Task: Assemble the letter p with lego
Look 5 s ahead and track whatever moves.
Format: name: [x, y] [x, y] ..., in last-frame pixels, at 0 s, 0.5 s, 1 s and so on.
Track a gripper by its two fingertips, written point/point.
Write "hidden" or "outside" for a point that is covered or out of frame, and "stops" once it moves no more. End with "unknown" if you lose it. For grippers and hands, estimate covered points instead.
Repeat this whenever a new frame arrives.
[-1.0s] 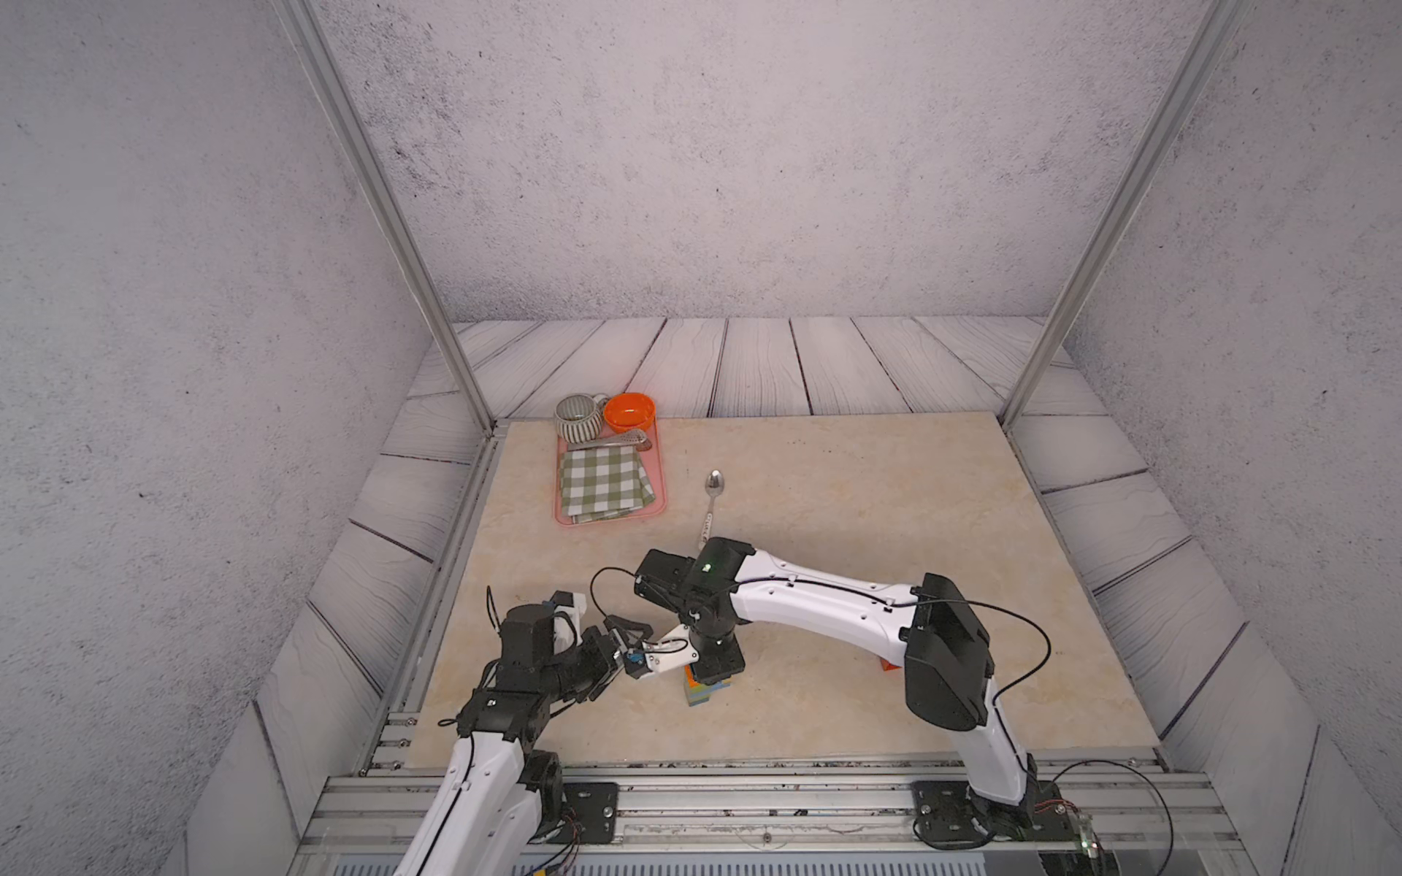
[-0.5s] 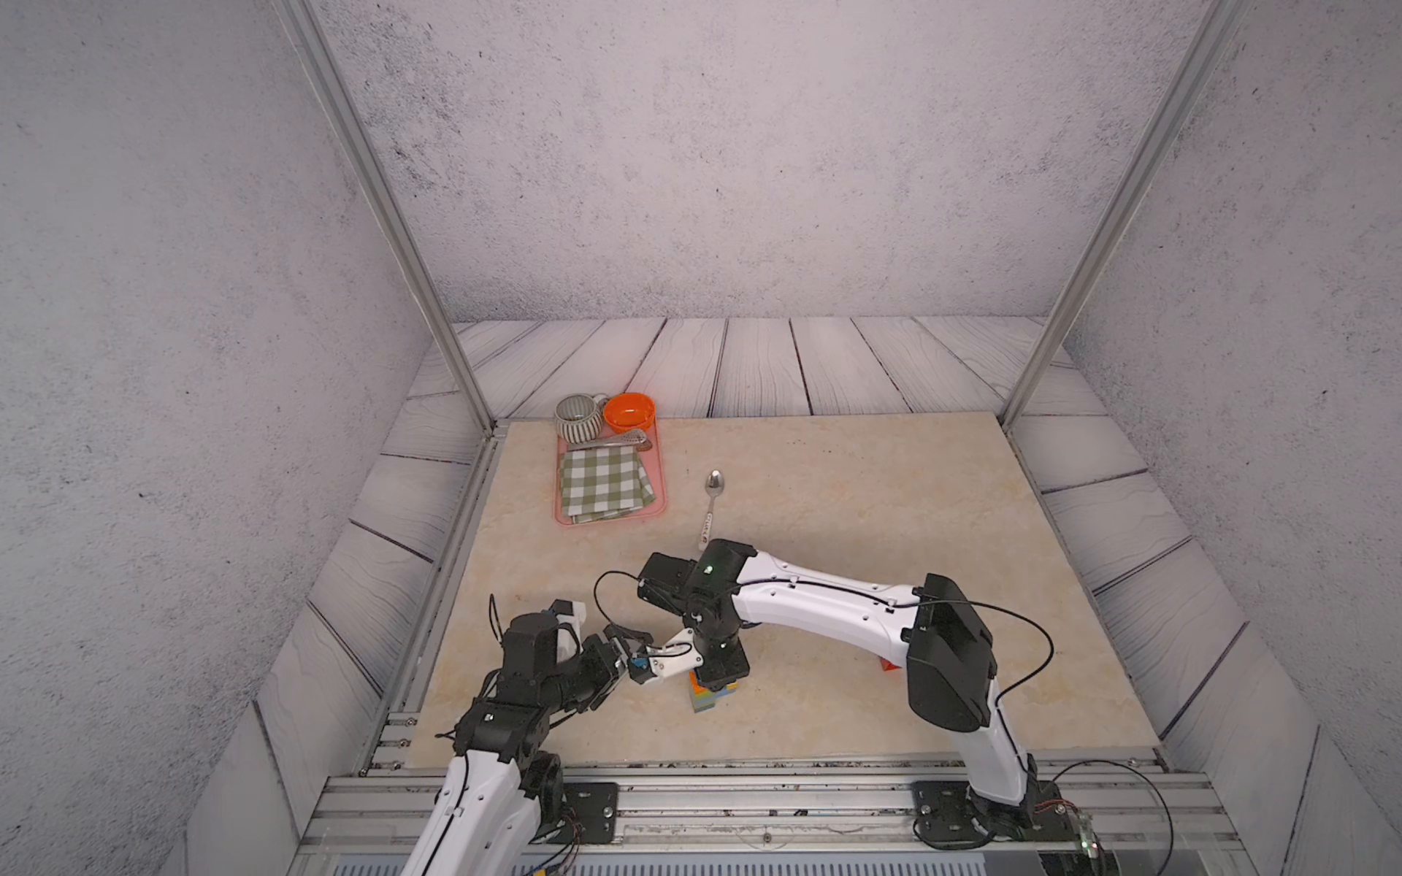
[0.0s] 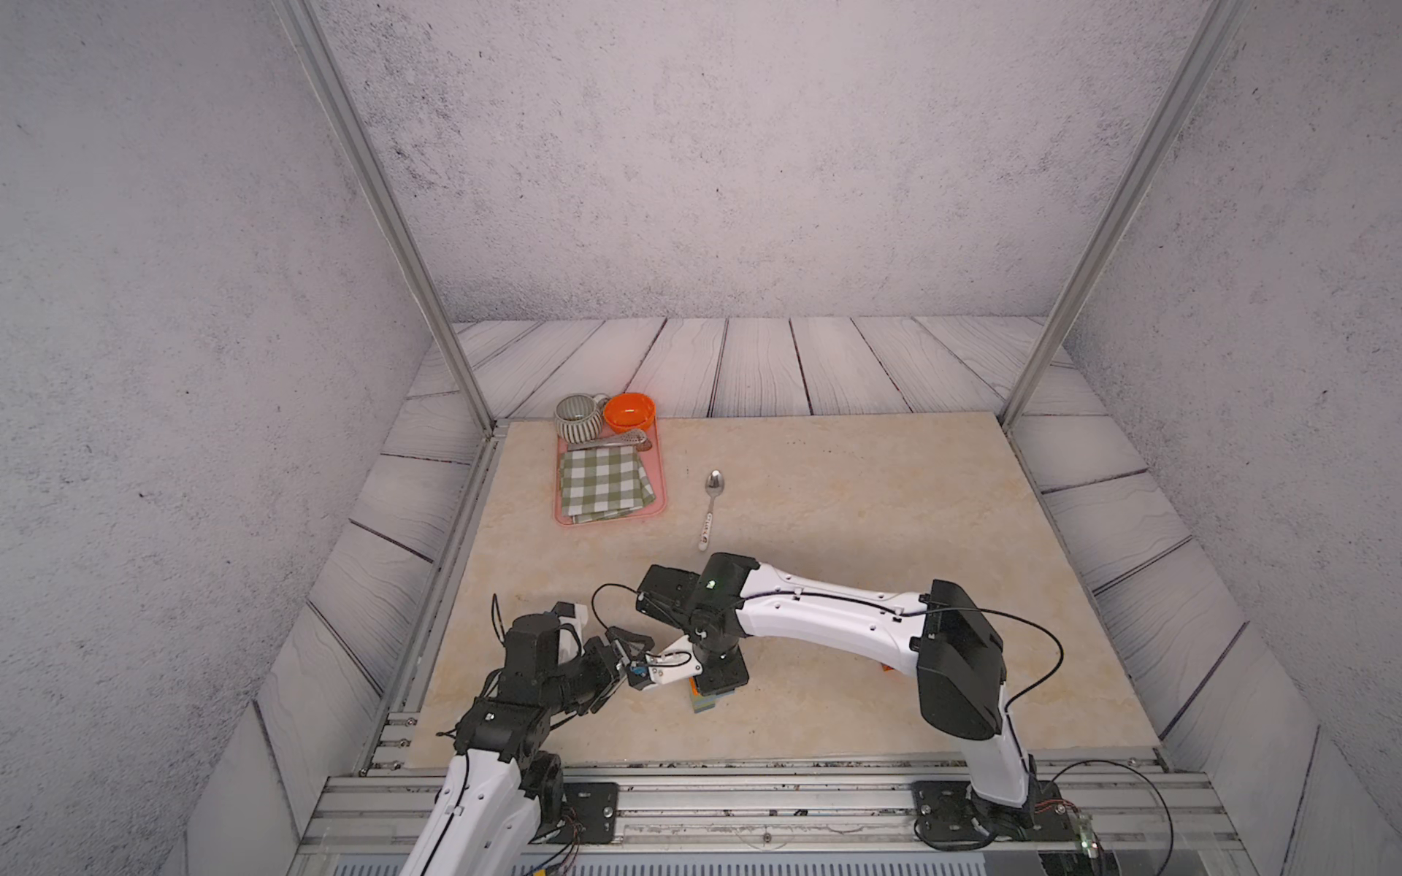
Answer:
robot's right gripper: [714, 689]/[709, 668] [714, 690]/[708, 669] [714, 691]/[707, 667] [716, 702]/[707, 667] [695, 675]/[691, 654] [699, 679]/[698, 674] [695, 682]/[695, 679] [698, 689]/[692, 651] [710, 713]/[697, 667] [708, 709]/[701, 688] [754, 678]/[753, 662]

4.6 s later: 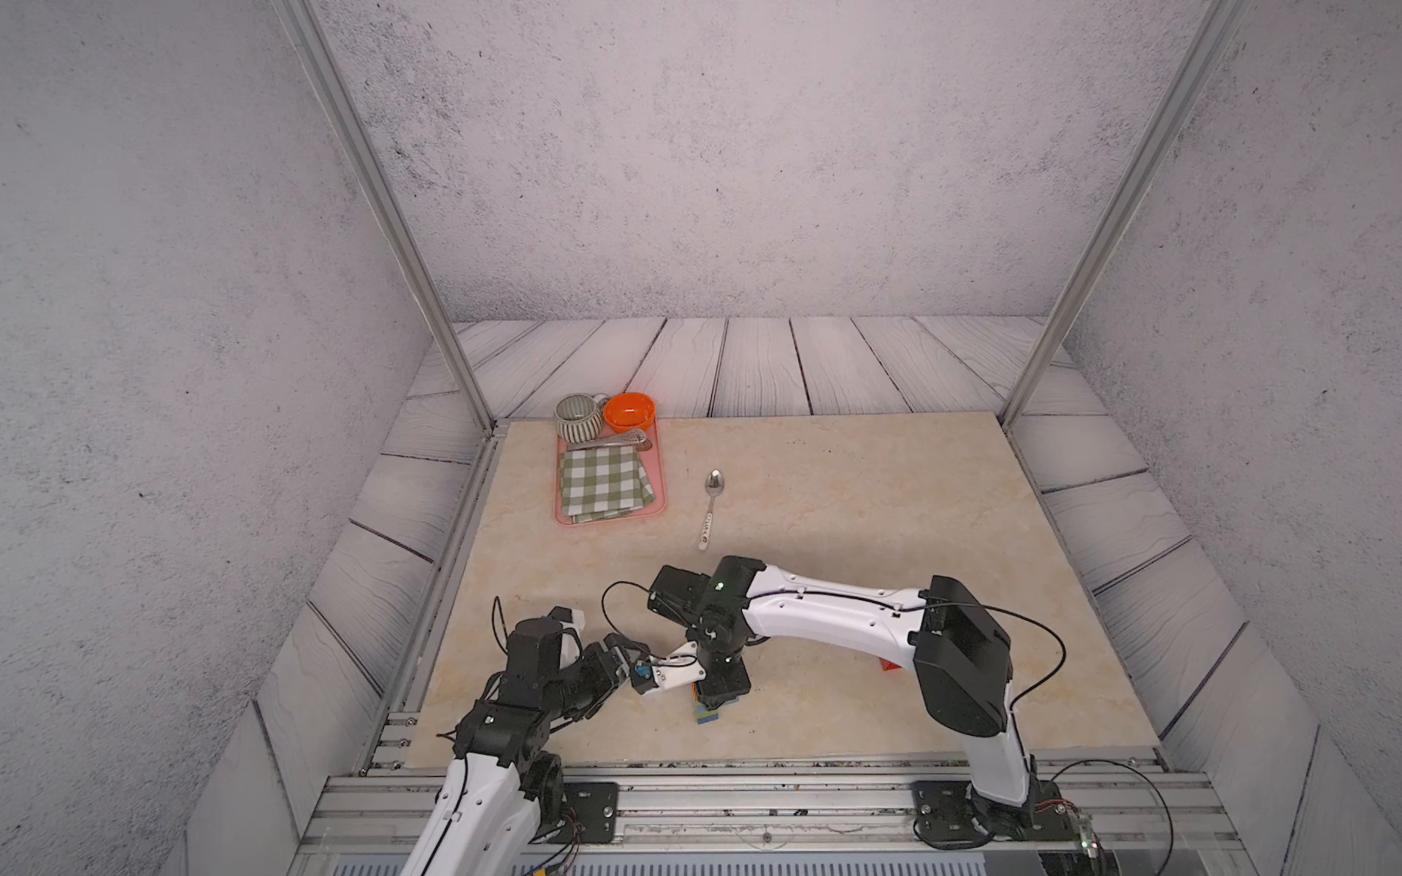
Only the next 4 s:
orange, green and blue lego assembly: [712, 692] [746, 675] [774, 660] stops
robot's left gripper: [621, 677]/[648, 650] [639, 672]/[664, 647] [647, 666]/[671, 643] [646, 665]/[670, 642] [630, 610]/[669, 590] [575, 547]/[629, 535] [513, 570]/[571, 554] [522, 548]/[577, 538] [538, 538]/[591, 535]
robot's right gripper: [711, 706]/[705, 685] [771, 675]/[772, 662] [768, 661]/[769, 654] [771, 651]/[776, 632] [785, 600]/[802, 556] [852, 567]/[903, 527] [928, 561]/[993, 560] [929, 543]/[986, 551] [918, 527]/[974, 531]

